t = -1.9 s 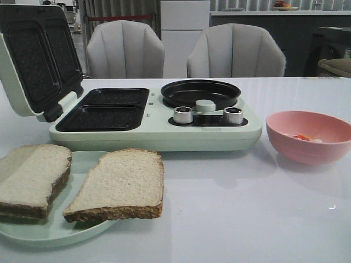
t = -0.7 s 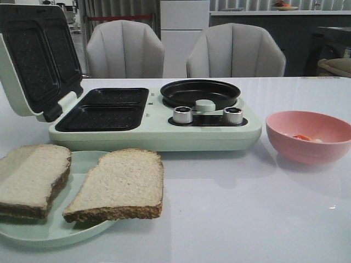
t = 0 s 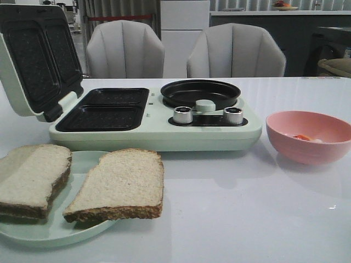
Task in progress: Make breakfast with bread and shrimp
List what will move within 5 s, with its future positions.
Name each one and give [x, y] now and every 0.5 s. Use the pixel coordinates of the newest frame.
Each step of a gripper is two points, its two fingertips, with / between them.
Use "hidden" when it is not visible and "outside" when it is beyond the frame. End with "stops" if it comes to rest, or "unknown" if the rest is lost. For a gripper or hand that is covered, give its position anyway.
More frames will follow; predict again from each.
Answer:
bread slice: [30, 180] [30, 180] [30, 180] [30, 180] [30, 180] [30, 180] [30, 180] [30, 174] [37, 153] [34, 62] [76, 13]
bread slice: [121, 186] [121, 186] [121, 186] [121, 186] [121, 186] [121, 186] [121, 186] [123, 187] [134, 188] stops
pale green plate: [60, 198] [60, 198] [60, 198] [60, 198] [60, 198] [60, 198] [60, 198] [63, 198] [76, 200] stops
robot's left gripper: outside outside outside outside outside outside outside outside outside outside [31, 3]/[33, 15]

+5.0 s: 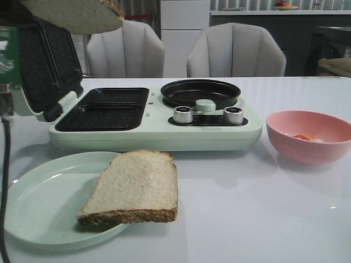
bread slice: [77, 12] [93, 37] [108, 63] [113, 76] [115, 86] [114, 89] [114, 91] [117, 92] [119, 93] stops
robot's left gripper: [32, 3]/[34, 15] [72, 12]/[73, 21] [88, 59]/[89, 67] [90, 89]/[90, 96] [96, 94]/[95, 101] [90, 92]/[89, 100] [90, 90]/[90, 102] [92, 74]/[92, 104] [88, 66]/[95, 89] [79, 45]/[95, 60] outside

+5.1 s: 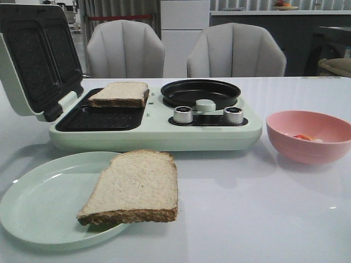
bread slice: [134, 188] [134, 188] [134, 188] [134, 188] [134, 188] [134, 188] [134, 188] [134, 188] [128, 192] [114, 131] [108, 108]
robot's right gripper: outside outside outside outside outside outside [261, 94]/[294, 121] [170, 155]/[200, 177] [140, 174]/[164, 191] [125, 103]/[137, 114] [106, 52]/[116, 64]

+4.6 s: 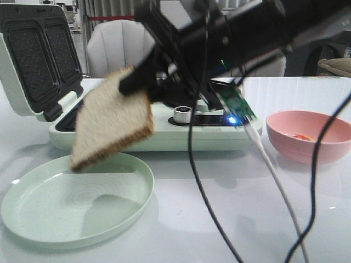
bread slice: [111, 120] [108, 106] [104, 92] [106, 101] [107, 108] stops
robot's right gripper: [116, 83]/[129, 95] [104, 53]/[114, 64] [110, 69]/[124, 79] [94, 71]/[123, 83] [129, 78]/[157, 81] outside outside outside outside stops

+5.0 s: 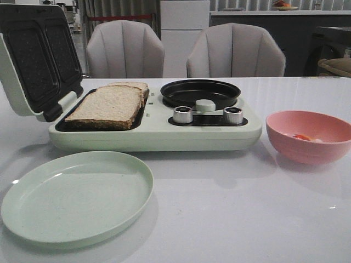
green sandwich maker lid: [38, 60] [38, 60] [38, 60] [40, 59] [86, 78] [99, 86] [101, 89] stops
robot's left gripper: outside outside outside [1, 31]/[10, 15] [78, 22]/[84, 9] [130, 86]/[138, 79] [113, 62]/[121, 58] outside outside outside outside

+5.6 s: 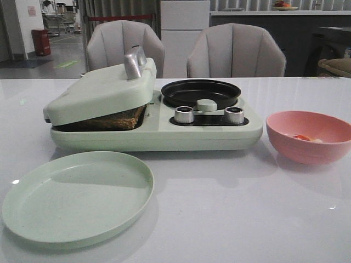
pink bowl: [310, 137] [310, 137] [310, 137] [310, 137] [310, 137] [304, 131] [275, 90] [232, 25] [203, 31] [197, 39] [199, 51]
shrimp: [306, 140] [306, 140] [306, 140] [306, 140] [306, 140] [301, 135] [273, 98] [229, 42] [203, 52] [197, 66] [192, 90]
robot's right gripper: outside outside outside outside [329, 116]/outside [321, 141]/[339, 144] [317, 101]/[327, 102] [257, 16]/[266, 17] [222, 26]/[231, 23] [215, 11]/[223, 4] [218, 24]/[224, 16]

